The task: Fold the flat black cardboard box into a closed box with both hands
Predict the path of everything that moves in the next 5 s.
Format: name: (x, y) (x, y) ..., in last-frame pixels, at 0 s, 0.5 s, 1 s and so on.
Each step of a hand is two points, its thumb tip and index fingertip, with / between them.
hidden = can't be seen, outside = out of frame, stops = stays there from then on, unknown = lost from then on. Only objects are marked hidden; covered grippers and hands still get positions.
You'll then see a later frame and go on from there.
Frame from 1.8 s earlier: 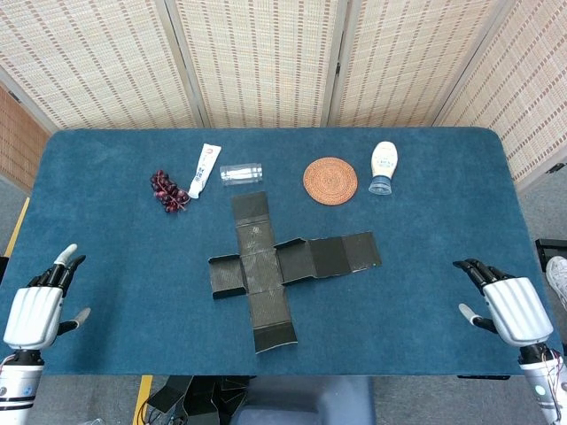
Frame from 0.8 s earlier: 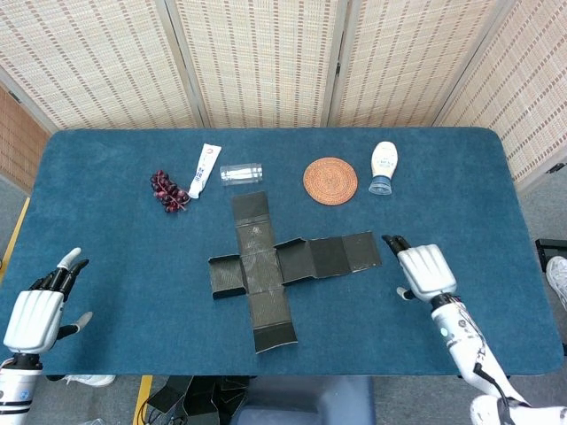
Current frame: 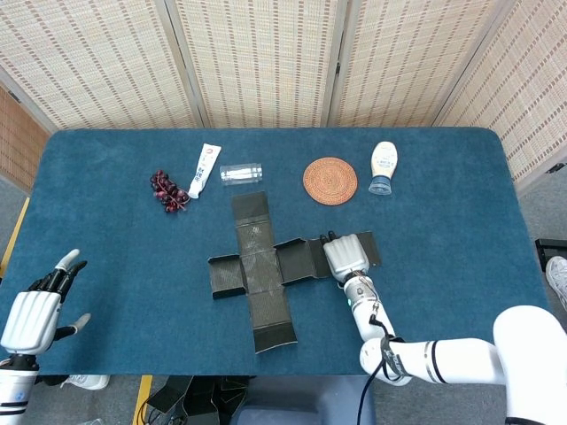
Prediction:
left robot hand: (89, 315)/(77, 251) (88, 316)/(76, 251) (88, 317)/(76, 252) (90, 313)/(82, 251) (107, 299)/(108, 244) (151, 287)/(163, 231) (179, 283)/(198, 230) (192, 284)/(214, 231) (203, 285)/(225, 232) (210, 287)/(231, 230) (217, 293)/(236, 232)
right robot hand: (338, 282)/(322, 236) (330, 278)/(315, 236) (322, 275)/(310, 236) (321, 276)/(308, 235) (322, 278)/(308, 235) (322, 280)/(307, 236) (322, 281)/(307, 237) (323, 282)/(307, 237) (323, 282)/(307, 237) (322, 281)/(305, 237) (315, 278)/(295, 238)

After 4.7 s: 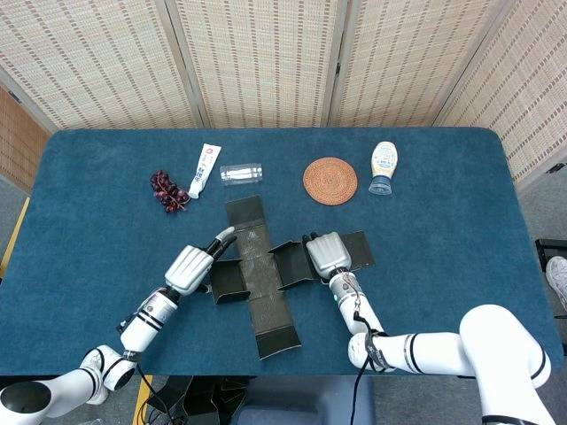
black cardboard box: (277, 270) (278, 274) (275, 276) (268, 274) (267, 274) (268, 275) (267, 278) (260, 280) (251, 270) (238, 253) (232, 241)
left robot hand: (212, 288)/(233, 228) (221, 297)/(239, 234) (229, 301)/(241, 238) (234, 309)/(246, 247) (239, 311)/(249, 251) (242, 314)/(249, 259) (243, 316)/(247, 266) (238, 317)/(239, 269) (226, 309)/(223, 262) (213, 295)/(205, 249) (211, 288)/(200, 242)
right robot hand: (322, 281)/(304, 237) (310, 277)/(289, 238) (292, 275)/(271, 241) (275, 278)/(256, 247) (268, 279)/(251, 249) (270, 281)/(251, 250) (272, 281)/(251, 251) (278, 279)/(249, 249) (304, 274)/(273, 236) (327, 274)/(302, 226) (313, 284)/(291, 233)

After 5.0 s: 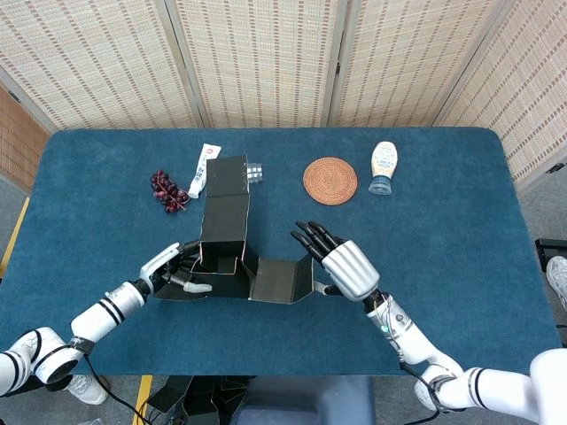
black cardboard box: (232, 241) (233, 241) (237, 243) (241, 250) (243, 260) (241, 264) (235, 262) stops
left robot hand: (211, 288)/(200, 242) (217, 290)/(208, 243) (220, 292)/(213, 244) (224, 300)/(218, 252) (226, 308)/(224, 260) stops
right robot hand: (313, 284)/(291, 233) (297, 286)/(270, 233) (286, 278)/(260, 232) (275, 286)/(246, 248) (268, 295)/(239, 264) (263, 303)/(234, 278) (259, 299)/(228, 275) (252, 295)/(221, 274) (251, 296)/(221, 275) (251, 297)/(229, 284) (251, 297)/(235, 285)

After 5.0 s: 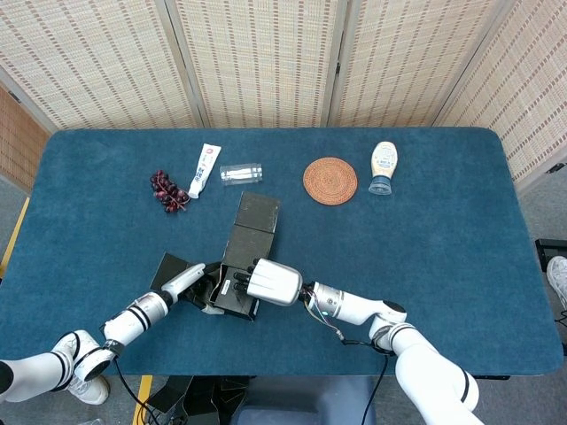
black cardboard box: (233, 261) (233, 261) (234, 261) (237, 263) (240, 263) (239, 256) (231, 250) stops
left robot hand: (223, 312)/(222, 263) (223, 313)/(222, 264) (224, 314)/(223, 264) (224, 315)/(225, 265) (225, 315)/(227, 264) (225, 309)/(227, 259) (225, 299)/(222, 242) (208, 303)/(208, 241) (177, 298)/(169, 232) (165, 296)/(152, 228) (159, 296)/(146, 228)
right robot hand: (251, 297)/(235, 285) (250, 297)/(231, 282) (250, 298)/(234, 288) (251, 301)/(239, 294) (253, 302)/(242, 294) (260, 295)/(235, 283) (280, 287)/(239, 260) (304, 289)/(276, 238) (291, 315)/(284, 257) (271, 314)/(274, 256) (255, 310)/(266, 256)

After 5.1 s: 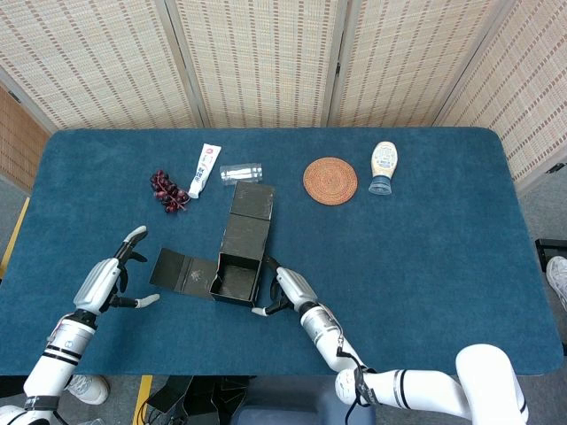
black cardboard box: (230, 251) (225, 248) (226, 239) (243, 226) (248, 223) (236, 233) (233, 237) (238, 245) (237, 248) (234, 246) (233, 243)
left robot hand: (159, 297)/(145, 228) (153, 295)/(139, 226) (146, 289)/(128, 220) (124, 272)/(90, 209) (129, 264)/(90, 205) (162, 254)/(127, 192) (159, 256)/(128, 180) (188, 246)/(148, 174) (205, 257)/(188, 178) (206, 265)/(219, 202) (205, 269)/(233, 221)
right robot hand: (252, 310)/(265, 257) (242, 308)/(259, 257) (240, 297)/(259, 251) (254, 280)/(278, 240) (263, 273)/(290, 237) (257, 287)/(281, 250) (252, 295)/(276, 255) (249, 302)/(269, 259) (247, 306)/(265, 260) (245, 307)/(262, 259) (243, 305)/(260, 257)

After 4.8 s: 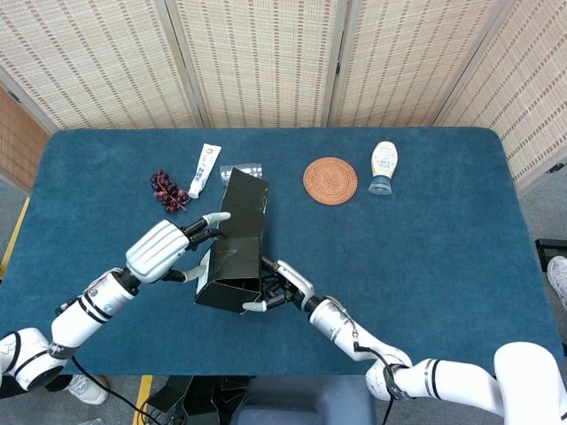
left robot hand: (206, 267)/(229, 215) (205, 273)/(239, 229) (204, 277)/(243, 243) (201, 278)/(227, 258) (202, 291)/(222, 272) (196, 287)/(230, 255) (163, 275)/(189, 226) (137, 271)/(152, 210) (139, 281)/(147, 218) (156, 296)/(161, 234) (179, 300)/(184, 241)
right robot hand: (244, 305)/(260, 258) (242, 304)/(259, 257) (240, 305)/(257, 256) (239, 308)/(255, 258) (242, 310)/(254, 258) (250, 300)/(263, 250) (249, 298)/(261, 248) (246, 301)/(257, 251) (254, 305)/(260, 251) (278, 297)/(282, 241) (302, 280)/(310, 221)

